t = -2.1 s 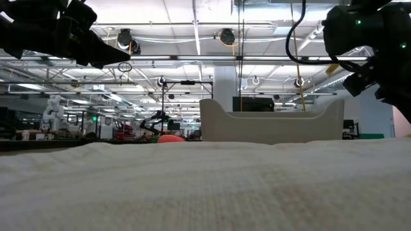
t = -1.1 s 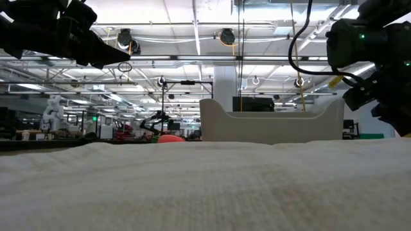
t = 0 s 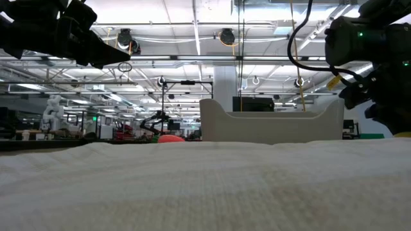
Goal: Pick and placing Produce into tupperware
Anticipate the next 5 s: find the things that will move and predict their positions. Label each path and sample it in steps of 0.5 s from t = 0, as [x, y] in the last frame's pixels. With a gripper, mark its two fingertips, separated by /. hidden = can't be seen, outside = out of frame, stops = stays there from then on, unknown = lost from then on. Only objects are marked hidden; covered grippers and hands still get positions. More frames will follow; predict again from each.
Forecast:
yellow lemon: [405, 144] [391, 121] [377, 98] [349, 73] [312, 60] [282, 66] [269, 80] [280, 100] [279, 105] [275, 112] [271, 116]
robot's right gripper: outside/[406, 148] outside/[399, 141] [386, 101]/[376, 107] [362, 64]/[354, 74] [320, 63]/[314, 72] [286, 69]/[280, 77] [280, 85]/[273, 92] [295, 103]/[283, 108] [285, 106]/[270, 107] [290, 123]/[272, 120] [284, 124]/[266, 121]

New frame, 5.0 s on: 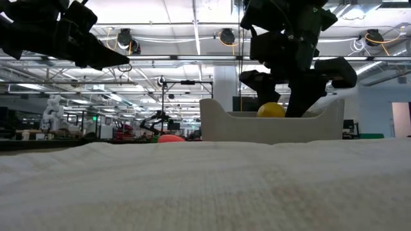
yellow lemon: [271, 116] [274, 126] [274, 127] hidden hidden hidden hidden hidden hidden hidden hidden
robot's right gripper: [284, 124]/[266, 121] [286, 133]/[268, 130] [287, 133]/[270, 130] [289, 133]/[270, 131] [291, 134]/[272, 131] [283, 117]/[266, 115] [268, 99]/[267, 99] [262, 69]/[262, 69] [270, 42]/[270, 42] [294, 25]/[294, 25] [303, 34]/[303, 34]

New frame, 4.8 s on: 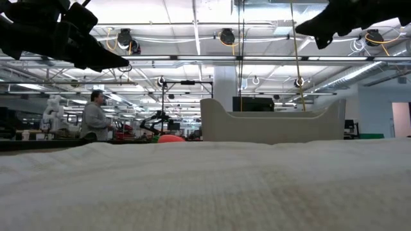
robot's left gripper: [129, 63]/[129, 62] [129, 63]/[129, 62] [129, 63]/[129, 63] [129, 63]/[128, 63] [129, 65]/[129, 65] [128, 64]/[128, 63] [147, 73]/[146, 73] [172, 87]/[172, 87] [183, 90]/[182, 90] [190, 96]/[180, 97] [190, 113]/[174, 118]
robot's right gripper: [299, 29]/[299, 29] [307, 40]/[307, 40] [307, 52]/[307, 52] [307, 57]/[307, 57] [307, 60]/[307, 60] [307, 60]/[307, 60] [307, 59]/[307, 59] [307, 60]/[307, 60] [307, 63]/[307, 63] stops

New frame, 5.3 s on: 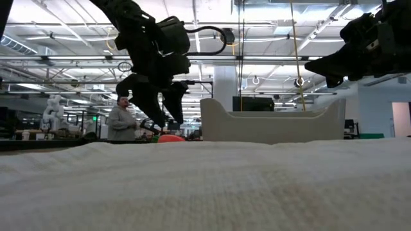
red pepper with green stem: [170, 142] [170, 142] [171, 142] [172, 142] [173, 141] [175, 133] [179, 92] [178, 58] [182, 40] [186, 21] [198, 10]
robot's left gripper: [183, 125]/[164, 128] [186, 131]/[167, 136] [181, 148]/[162, 153] [180, 147]/[165, 152] [178, 148]/[170, 150] [180, 136]/[173, 140] [185, 97]/[179, 99] [184, 63]/[181, 62] [176, 31]/[173, 27] [176, 14]/[171, 7] [205, 15]/[203, 3]

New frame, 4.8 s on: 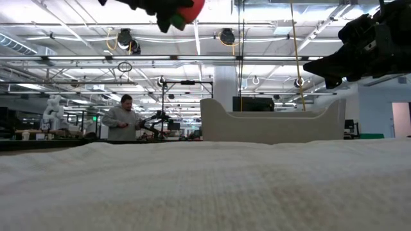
red pepper with green stem: [189, 10] [212, 18] [236, 42] [251, 77] [253, 101] [253, 104] [249, 108] [253, 115] [254, 122] hidden hidden
beige plastic container: [273, 125] [273, 125] [273, 125] [273, 125] [273, 125] [273, 125] [273, 125] [273, 125] [272, 125] [272, 122] [263, 124]
robot's left gripper: [195, 16]/[193, 5] [213, 27]/[212, 15] [246, 39]/[246, 28] [255, 86]/[255, 79] [259, 103]/[259, 100] [261, 103]/[263, 100] [248, 113]/[249, 112] [254, 119]/[255, 119] [256, 128]/[258, 128] [257, 134]/[259, 134] [258, 134]/[257, 137]

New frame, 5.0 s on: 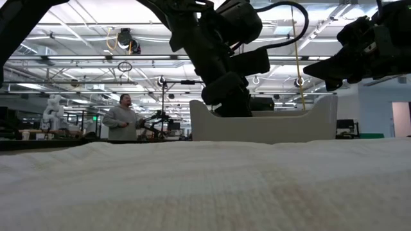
robot's left gripper: [258, 134]/[257, 137] [258, 134]/[257, 137] [259, 134]/[258, 137] [267, 96]/[266, 99] [243, 84]/[243, 84] [238, 87]/[238, 87] [242, 59]/[242, 59] [210, 43]/[210, 43] [201, 83]/[201, 83] [187, 107]/[187, 107] [185, 117]/[185, 117]
robot's right gripper: [306, 70]/[306, 70] [306, 70]/[306, 70] [306, 70]/[306, 70] [306, 70]/[306, 70] [306, 70]/[306, 70] [306, 69]/[306, 69] [306, 69]/[306, 69] [306, 69]/[306, 69] [306, 68]/[306, 68] [307, 73]/[307, 73] [315, 67]/[315, 67]

